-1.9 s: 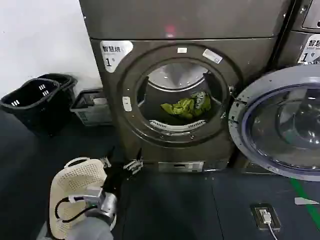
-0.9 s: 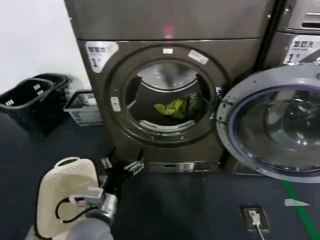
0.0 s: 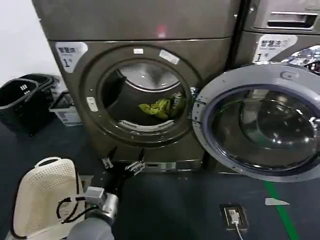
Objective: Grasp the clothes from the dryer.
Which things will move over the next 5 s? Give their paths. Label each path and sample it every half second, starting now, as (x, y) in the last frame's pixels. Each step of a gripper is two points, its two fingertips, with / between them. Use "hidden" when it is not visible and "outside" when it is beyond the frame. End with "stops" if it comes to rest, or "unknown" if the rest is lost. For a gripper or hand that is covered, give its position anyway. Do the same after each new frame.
yellow-green garment: (164, 107) (155, 108) (155, 112) (154, 115) (154, 119) (154, 126) (153, 132) stops
robot gripper: (117, 146)/(143, 149) (117, 146)/(143, 149) (117, 146)/(143, 149) (117, 146)/(143, 149) (117, 146)/(143, 149) (117, 146)/(143, 149) (118, 146)/(144, 149) (121, 132)/(145, 135) (126, 109)/(147, 112) (131, 94)/(148, 97) (138, 103)/(151, 109)

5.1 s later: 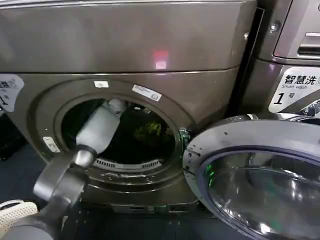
yellow-green garment: (153, 134) (153, 134) (153, 134) (153, 134) (153, 134) (153, 134) (153, 134) (153, 133) (153, 130) (150, 124) (147, 122)
robot gripper: (139, 106)/(152, 113) (145, 118)/(148, 130) (148, 127)/(145, 141) (147, 131)/(142, 147) (146, 133)/(142, 148) (145, 134)/(142, 146) (144, 136)/(142, 141) (144, 135)/(143, 138) (145, 125)/(146, 128) (144, 109)/(146, 110) (141, 104)/(143, 105)

